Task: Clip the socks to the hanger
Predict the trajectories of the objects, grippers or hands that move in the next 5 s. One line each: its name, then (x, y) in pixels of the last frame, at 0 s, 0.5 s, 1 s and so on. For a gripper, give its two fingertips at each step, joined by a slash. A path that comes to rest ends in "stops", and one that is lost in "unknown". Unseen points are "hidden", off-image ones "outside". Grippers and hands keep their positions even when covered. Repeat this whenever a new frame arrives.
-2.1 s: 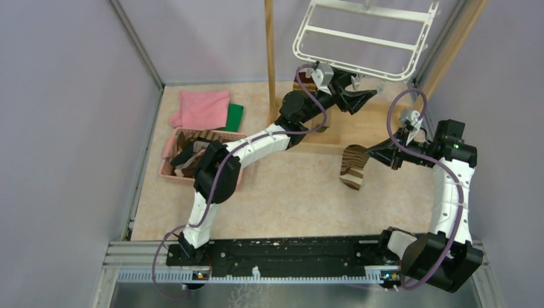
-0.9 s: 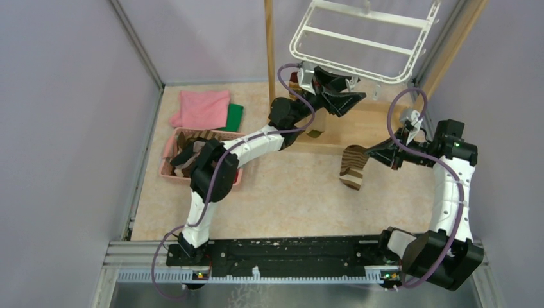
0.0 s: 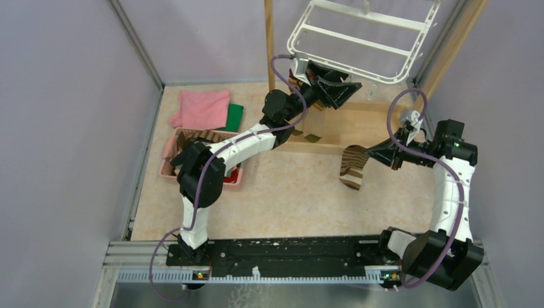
brown striped sock: (354, 166) (354, 166) (354, 166) (354, 166) (354, 166) (354, 166) (354, 166) (346, 170) (339, 173) (337, 171) (334, 169)
robot's left gripper: (352, 72)/(360, 83) (352, 75)/(360, 84) (353, 75)/(362, 87) (353, 77)/(362, 89) (345, 77)/(356, 90) (339, 82)/(352, 94) (331, 93)/(341, 110) (315, 151)/(315, 177) (324, 154)/(325, 176) (329, 155)/(334, 171) (331, 152)/(334, 160)
robot's right gripper: (365, 151)/(365, 150) (365, 151)/(365, 150) (365, 151)/(365, 150) (365, 151)/(365, 150) (365, 151)/(365, 150) (365, 151)/(365, 150) (364, 151)/(364, 151) (352, 156)/(353, 156) (346, 154)/(346, 154) stops

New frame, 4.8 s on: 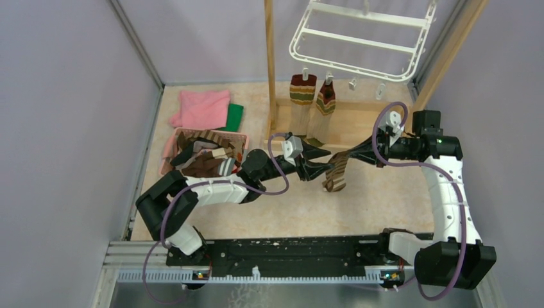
brown striped sock: (337, 171) (329, 164) (319, 155) (320, 163) (321, 170) stops
tan sock with multicolour striped cuff: (301, 106) (301, 106) (301, 105) (301, 106) (302, 106) (304, 107) (314, 112) (318, 115) (313, 111) (309, 110) (307, 107)
tan sock with multicolour striped cuff: (322, 111) (323, 111) (323, 111) (323, 111) (324, 112) (327, 114) (335, 119) (339, 121) (334, 115) (331, 114) (328, 112)
robot's left gripper: (331, 153)/(335, 165) (332, 154)/(332, 154) (318, 139)/(318, 139) (320, 144)/(320, 144) (320, 150)/(320, 150) stops
robot's right gripper: (346, 153)/(346, 152) (346, 156)/(346, 153) (355, 149)/(360, 125) (349, 130)/(363, 105) (340, 104)/(357, 85) (345, 96)/(364, 82) (345, 86)/(364, 74) (349, 86)/(368, 75) (359, 111)/(380, 93) (354, 122)/(375, 101) (348, 117)/(371, 95)

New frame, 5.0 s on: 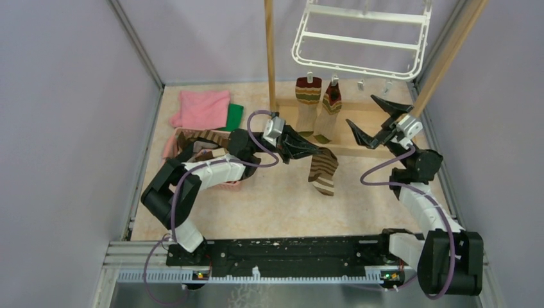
brown striped sock: (323, 169) (333, 181) (354, 201) (372, 204) (376, 202) (372, 198) (364, 190) (337, 189) (319, 180) (312, 179) (311, 179)
robot's left gripper: (322, 150)/(322, 150) (325, 153)/(325, 153) (353, 179)/(353, 179) (383, 189)/(383, 189) (379, 185)/(379, 185) (377, 179)/(377, 179) (376, 176)/(376, 176) (343, 176)/(343, 176) (316, 162)/(316, 162) (314, 165)/(314, 165) (312, 165)/(312, 165)
robot's right gripper: (348, 117)/(371, 95) (351, 116)/(373, 95) (354, 141)/(371, 120) (355, 125)/(368, 114) (354, 111)/(366, 107) (353, 105)/(364, 102) (355, 107)/(364, 100) (349, 107)/(367, 89) (337, 121)/(357, 100) (341, 108)/(361, 91) (343, 97)/(362, 83)

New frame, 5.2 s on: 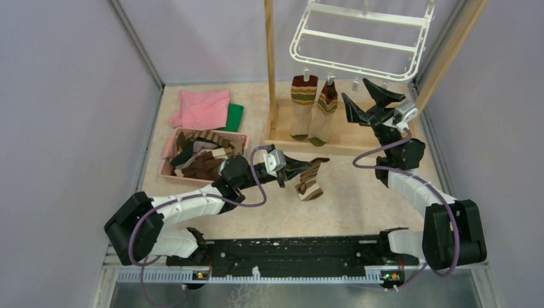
brown striped sock: (310, 180) (310, 180) (310, 180) (311, 173) (312, 166) (314, 158) (316, 149) (317, 140) (318, 132) (321, 125) (326, 121)
white clip hanger: (363, 38) (363, 38) (362, 37) (357, 34) (350, 29) (345, 29) (341, 30) stops
robot's left gripper: (311, 165)/(311, 165) (311, 164)/(311, 164) (311, 164)/(311, 164) (310, 164)/(310, 164) (311, 153)/(311, 153) (319, 131)/(319, 131) (320, 131)/(320, 131) (320, 131)/(320, 131) (321, 115)/(321, 115) (327, 105)/(327, 105) (332, 100)/(332, 100)
robot's right gripper: (344, 91)/(363, 78) (344, 82)/(362, 70) (345, 78)/(357, 70) (347, 77)/(353, 72) (346, 66)/(351, 63) (340, 70)/(343, 69) stops

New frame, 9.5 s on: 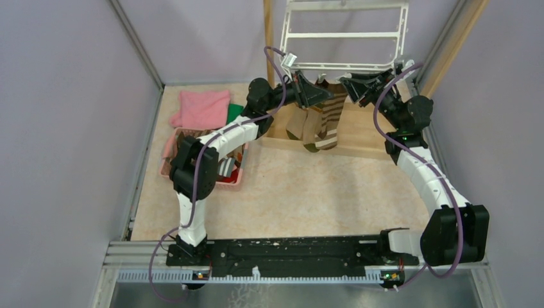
brown striped sock: (331, 116) (326, 118) (321, 121) (315, 128) (309, 137) (302, 150) (299, 156) (300, 158) (299, 157) (304, 153) (315, 142)
robot's left gripper: (332, 93)/(332, 93) (328, 94)/(328, 94) (322, 102)/(322, 102) (318, 111)/(318, 111) (313, 117)/(313, 117) (302, 135)/(302, 135) (299, 141)/(299, 141) (299, 141)/(299, 141) (299, 141)/(299, 141) (301, 137)/(301, 137) (323, 120)/(323, 120)

